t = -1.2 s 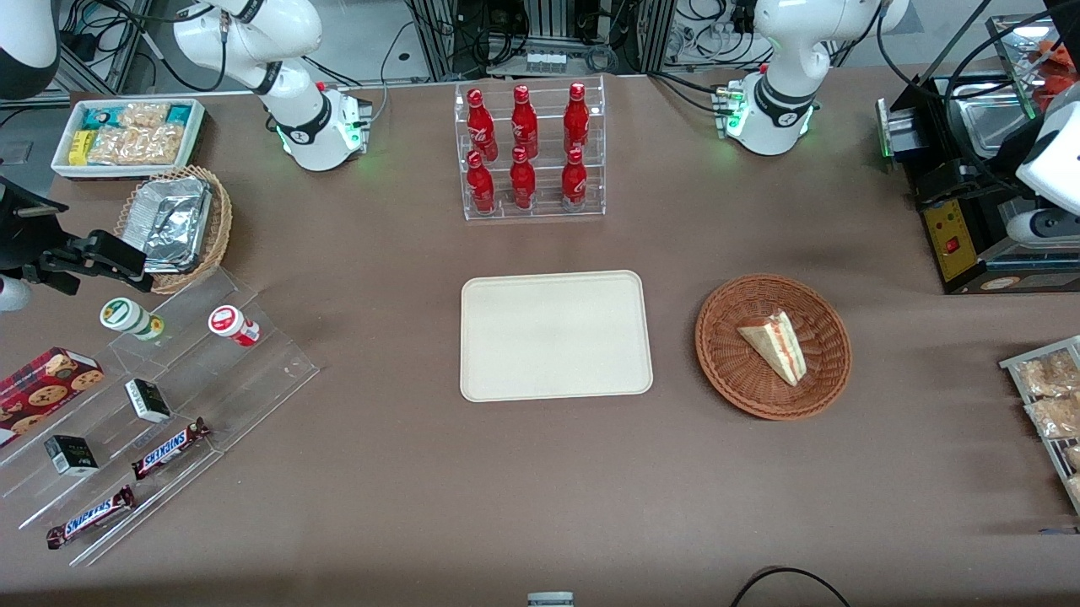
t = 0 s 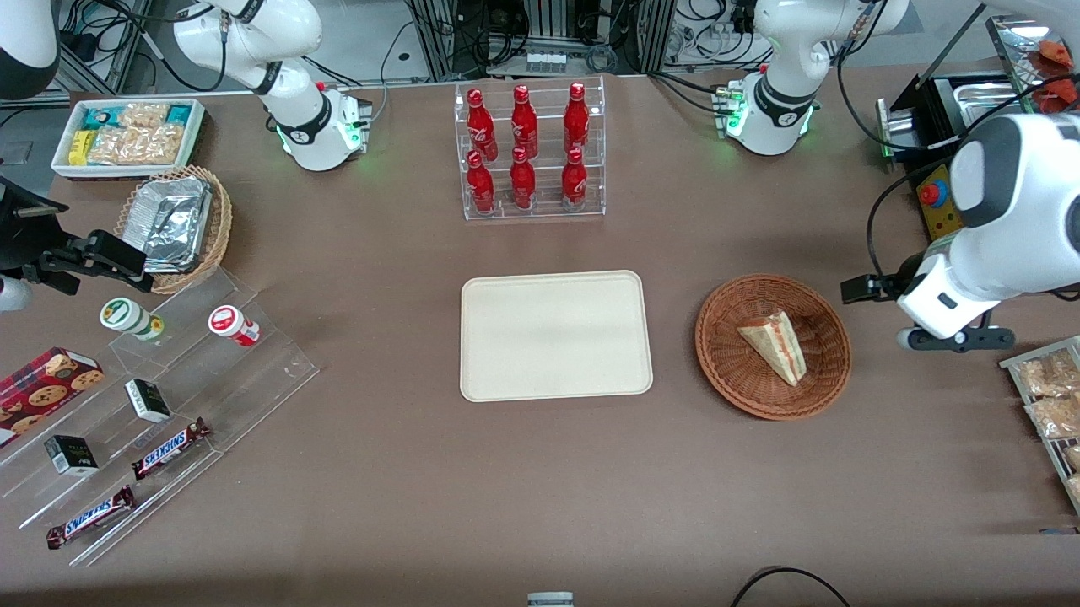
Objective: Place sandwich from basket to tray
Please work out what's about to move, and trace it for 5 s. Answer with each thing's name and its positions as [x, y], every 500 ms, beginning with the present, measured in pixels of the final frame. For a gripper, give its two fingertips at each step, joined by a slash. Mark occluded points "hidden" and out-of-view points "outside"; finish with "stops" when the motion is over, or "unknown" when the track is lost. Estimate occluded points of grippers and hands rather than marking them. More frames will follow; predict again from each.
triangular sandwich: [775, 346] [775, 346] [775, 346] [775, 346] [775, 346] [766, 346] [729, 346] [692, 347] [624, 345] [576, 344] [562, 342]
gripper: [847, 298]/[905, 296] [809, 320]/[860, 312] [774, 330]/[816, 310] [763, 336]/[798, 309] [756, 345]/[789, 319] [763, 341]/[776, 330] [779, 316]/[786, 311] [703, 314]/[711, 313] [619, 325]/[626, 324] [566, 329]/[573, 328] [554, 324]/[560, 322]

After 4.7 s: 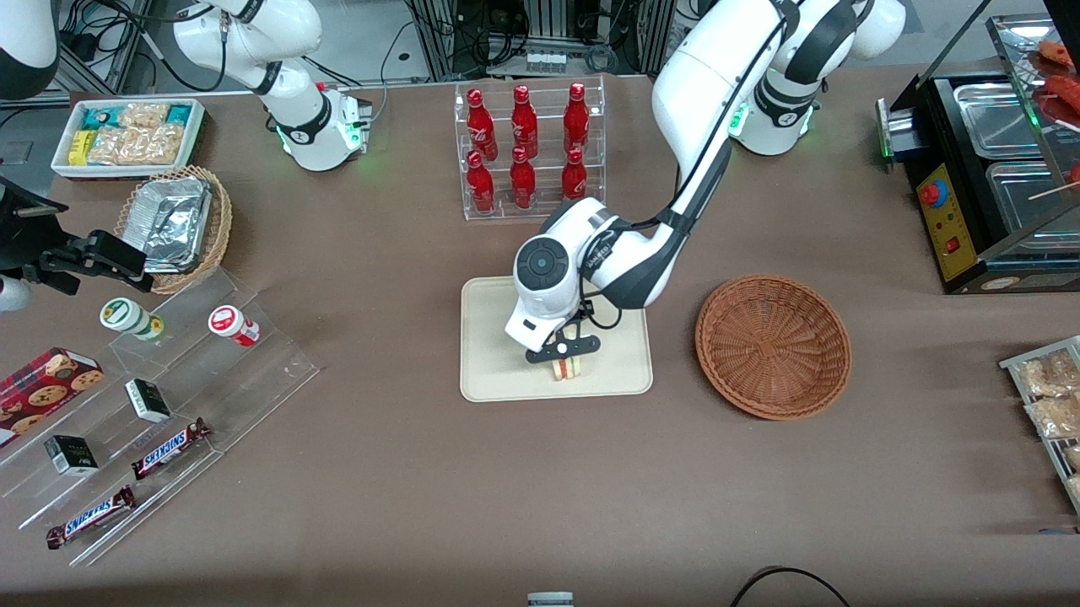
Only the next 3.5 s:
gripper: [557, 327]/[564, 325] [554, 323]/[562, 321] [532, 332]/[567, 322] [557, 339]/[607, 330] [632, 344]/[686, 334] [723, 319]/[780, 317] [787, 285]/[848, 282] [855, 240]/[921, 240]

